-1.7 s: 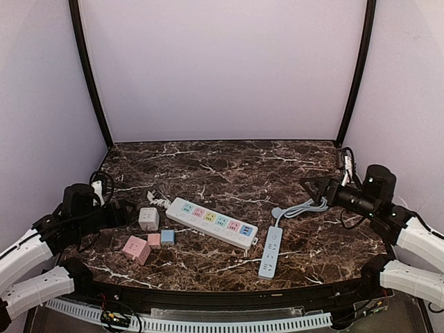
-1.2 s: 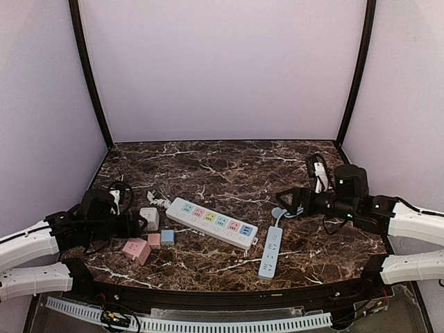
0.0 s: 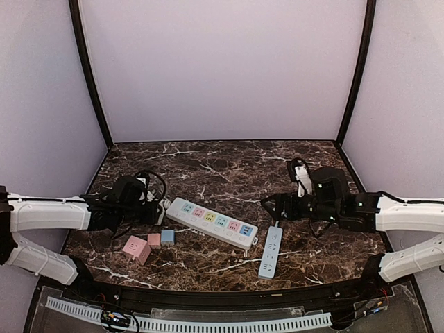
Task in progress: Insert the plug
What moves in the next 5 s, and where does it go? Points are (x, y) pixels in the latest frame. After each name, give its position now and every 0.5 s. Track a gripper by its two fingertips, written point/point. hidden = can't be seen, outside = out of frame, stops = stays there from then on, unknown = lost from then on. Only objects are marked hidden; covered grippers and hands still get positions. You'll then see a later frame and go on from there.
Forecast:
white cube adapter: (154, 214) (176, 204) (193, 201) (203, 203) (204, 207) (204, 210) (210, 206) (229, 200) (252, 199) (256, 205) (244, 220)
left gripper: (162, 208)/(158, 219) (177, 198)/(180, 207) (189, 192)/(194, 203) (196, 190)/(200, 205) (198, 193)/(201, 209) (201, 194)/(202, 211) (193, 189)/(199, 207) (186, 196)/(193, 205) (185, 208)/(189, 214) (187, 214)/(189, 221) (188, 207)/(190, 215)
right gripper: (261, 202)/(276, 221) (259, 196)/(256, 212) (243, 192)/(236, 212) (222, 191)/(217, 215) (211, 193)/(205, 215) (209, 197)/(202, 217) (214, 197)/(205, 212) (231, 194)/(223, 206) (248, 193)/(250, 209) (251, 201)/(254, 215) (244, 215)/(240, 227)

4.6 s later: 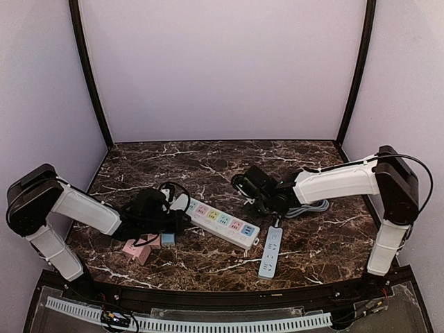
white cube adapter: (255, 207) (241, 223) (226, 241) (226, 240) (215, 243) (208, 244) (205, 246) (202, 247) (199, 246) (198, 246) (195, 246)
white power strip with colourful sockets: (215, 221) (210, 228) (203, 236) (207, 241) (209, 242) (209, 242) (208, 241) (207, 241) stops
left gripper: (187, 215)/(189, 223) (188, 205)/(190, 213) (199, 205)/(200, 213) (209, 208)/(207, 217) (206, 203)/(202, 215) (194, 199)/(191, 214) (192, 199)/(188, 214) (189, 199)/(185, 214) (185, 199)/(181, 214) (182, 197)/(179, 212) (181, 197)/(178, 211)
right gripper: (251, 203)/(254, 216) (242, 218)/(237, 230) (229, 234)/(221, 247) (228, 234)/(218, 246) (217, 238)/(208, 252) (210, 239)/(201, 253) (207, 240)/(198, 254) (205, 241)/(196, 255) (201, 240)/(191, 254) (200, 240)/(190, 254) (197, 240)/(187, 254)

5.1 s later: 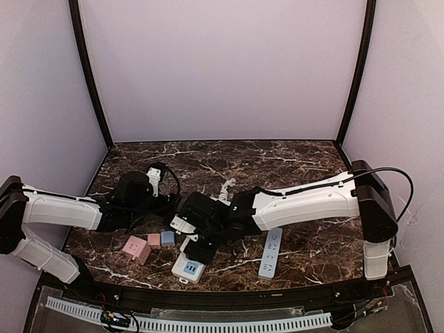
white cube adapter: (194, 246) (190, 246) (184, 245) (180, 246) (180, 247) (180, 247) (184, 249) (190, 251) (201, 255) (205, 256) (205, 256)
white power strip with colourful sockets: (204, 239) (202, 239) (197, 238) (195, 237) (195, 237) (195, 237) (196, 238) (199, 240) (207, 243) (210, 244) (210, 244)
left gripper: (181, 196)/(178, 210) (180, 196)/(176, 210) (179, 198)/(175, 212) (177, 201)/(172, 216) (175, 213)/(170, 227) (172, 225)/(169, 238) (179, 230)/(175, 242) (187, 230)/(182, 242) (200, 228)/(194, 242) (201, 234)/(192, 248) (197, 235)/(190, 248)
right gripper: (196, 240)/(186, 254) (193, 239)/(183, 254) (186, 239)/(176, 253) (184, 243)/(178, 257) (193, 257)/(198, 270) (201, 271)/(218, 284) (217, 258)/(233, 273) (233, 255)/(248, 271) (240, 253)/(253, 268) (242, 250)/(255, 268) (243, 246)/(254, 263)

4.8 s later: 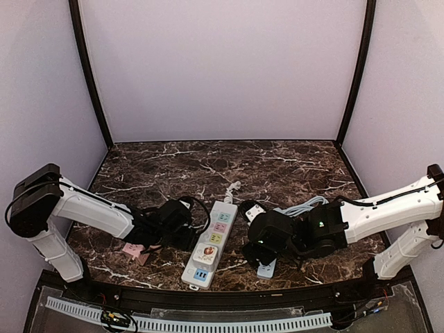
small blue plug: hidden hidden (186, 228) (196, 216) (207, 215) (209, 217) (210, 219) (211, 219) (228, 211) (236, 210) (249, 216)
left gripper: (199, 237)/(191, 249) (194, 232)/(189, 245) (188, 223)/(189, 236) (194, 211)/(202, 225) (203, 211)/(212, 226) (205, 212)/(214, 229) (206, 214)/(215, 230) (207, 211)/(216, 233) (196, 213)/(208, 231) (201, 215)/(205, 225) (211, 204)/(210, 216)
right gripper: (242, 249)/(255, 266) (244, 238)/(254, 256) (241, 225)/(252, 243) (225, 213)/(241, 229) (215, 214)/(233, 225) (211, 220)/(228, 228) (210, 218)/(224, 225) (211, 217)/(224, 224) (227, 209)/(238, 219) (235, 206)/(242, 217) (247, 211)/(255, 219)

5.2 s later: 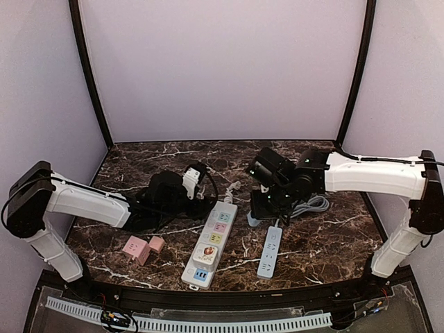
white cube adapter: (205, 256) (205, 256) (205, 256) (205, 256) (216, 257) (244, 258) (267, 258) stops
small blue plug: (254, 219) (244, 218) (231, 214) (230, 211) (243, 205) (257, 206) (264, 208) (258, 211) stops
white power strip with colourful sockets: (210, 244) (210, 244) (210, 244) (210, 244) (218, 245) (238, 246) (257, 246) stops
light blue power strip: (270, 253) (270, 253) (270, 253) (270, 253) (270, 253) (272, 253) (282, 254) stops
small pink plug: (156, 245) (156, 245) (156, 245) (156, 245) hidden hidden hidden (158, 255) stops
left gripper: (214, 200)/(212, 213) (214, 201)/(211, 216) (200, 203)/(195, 219) (191, 222)/(186, 238) (201, 236)/(197, 252) (222, 246)/(218, 262) (229, 248)/(224, 266) (207, 233)/(199, 253) (194, 228)/(185, 251) (191, 227)/(182, 250) (190, 226)/(181, 250)
right gripper: (252, 213)/(261, 219) (241, 213)/(251, 218) (228, 210)/(238, 214) (226, 209)/(237, 214) (241, 202)/(250, 208) (256, 203)/(265, 210) (262, 206)/(271, 212) (251, 211)/(265, 213) stops

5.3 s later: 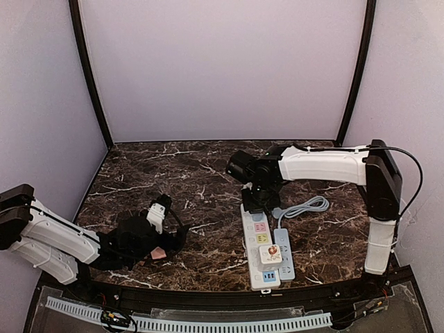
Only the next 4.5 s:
white cube adapter: (270, 257) (270, 257) (269, 255) (257, 245) (246, 237) (246, 237) (246, 237) (244, 238) stops
small blue plug: (257, 212) (257, 212) (255, 211) (240, 203) hidden hidden hidden hidden (210, 204) (210, 204)
white power strip with colourful sockets: (259, 246) (259, 246) (259, 243) (246, 234) (234, 227) (234, 227) (234, 227) (231, 230) (227, 233) (226, 233)
left gripper: (189, 225)/(180, 250) (189, 225)/(180, 250) (188, 225)/(179, 249) (187, 225)/(178, 249) (186, 224)/(176, 249) (181, 228)/(171, 252) (180, 242)/(169, 263) (180, 254)/(170, 272) (178, 255)/(169, 274) (172, 256)/(163, 275)
right gripper: (248, 210)/(264, 211) (248, 210)/(264, 211) (245, 209)/(261, 210) (230, 204)/(246, 203) (209, 205)/(228, 204) (205, 214)/(224, 212) (212, 221)/(227, 219) (212, 229)/(225, 230) (208, 231)/(221, 237) (216, 224)/(227, 233)

